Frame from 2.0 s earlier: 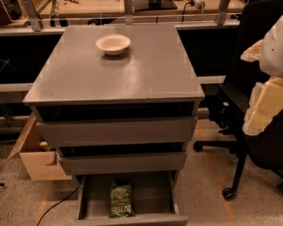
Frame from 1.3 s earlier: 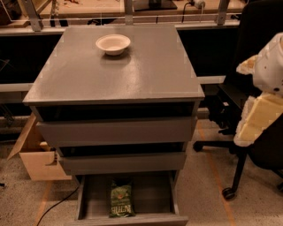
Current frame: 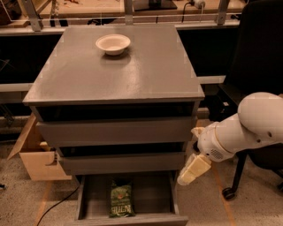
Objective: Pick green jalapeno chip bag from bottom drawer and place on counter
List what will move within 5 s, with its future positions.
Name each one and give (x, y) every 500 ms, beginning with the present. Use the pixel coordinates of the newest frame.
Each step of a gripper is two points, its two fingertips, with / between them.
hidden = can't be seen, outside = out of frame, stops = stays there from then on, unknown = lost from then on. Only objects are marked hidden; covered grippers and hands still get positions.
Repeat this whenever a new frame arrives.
robot gripper with yellow fingers: (192, 131)/(180, 183) (186, 138)/(175, 187) (178, 149)/(168, 193) (171, 161)/(162, 199) (163, 170)/(154, 205) (162, 172)/(153, 206) (162, 177)/(152, 210) (158, 182)/(148, 212) (153, 184)/(143, 212) (147, 182)/(138, 211) (145, 181)/(136, 211)

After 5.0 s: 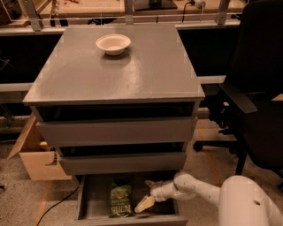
robot gripper with yellow fingers: (145, 181)/(136, 211) (140, 181)/(132, 211) (134, 180)/(128, 210) (130, 179)/(124, 209) (128, 178)/(122, 208) (126, 177)/(121, 207) (126, 177)/(119, 207) (125, 180)/(118, 206) (123, 185)/(118, 202) (121, 189)/(118, 198) (122, 192)/(122, 196)

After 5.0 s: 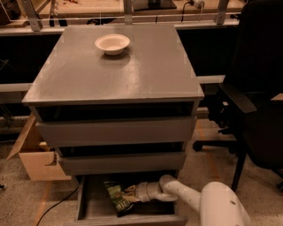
green jalapeno chip bag: (119, 198) (125, 198) (130, 196) (133, 192) (137, 185) (137, 178) (138, 176) (139, 169) (140, 160) (138, 149) (137, 142)
robot gripper with yellow fingers: (122, 192)/(122, 196) (129, 192)/(129, 196) (135, 191)/(135, 195) (137, 187)/(137, 190) (141, 182)/(141, 187) (142, 176)/(142, 180) (143, 174)/(143, 178) (144, 168)/(145, 172) (147, 159)/(148, 164) (146, 149)/(147, 154) (146, 142)/(147, 146)

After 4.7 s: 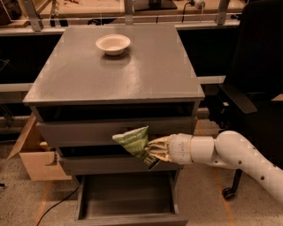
green jalapeno chip bag: (138, 146) (137, 140) (135, 124) (128, 107) (121, 95) (114, 85) (107, 75) (102, 71) (100, 71) (98, 71) (95, 70)
robot gripper with yellow fingers: (146, 146)/(147, 150) (146, 140)/(147, 144) (145, 124)/(146, 129) (137, 103)/(138, 108) (127, 89)/(129, 94) (116, 78)/(119, 83) (106, 67)/(110, 72) (100, 65)/(105, 70) (98, 64)/(103, 70) (94, 62)/(105, 73) (86, 50)/(119, 78)

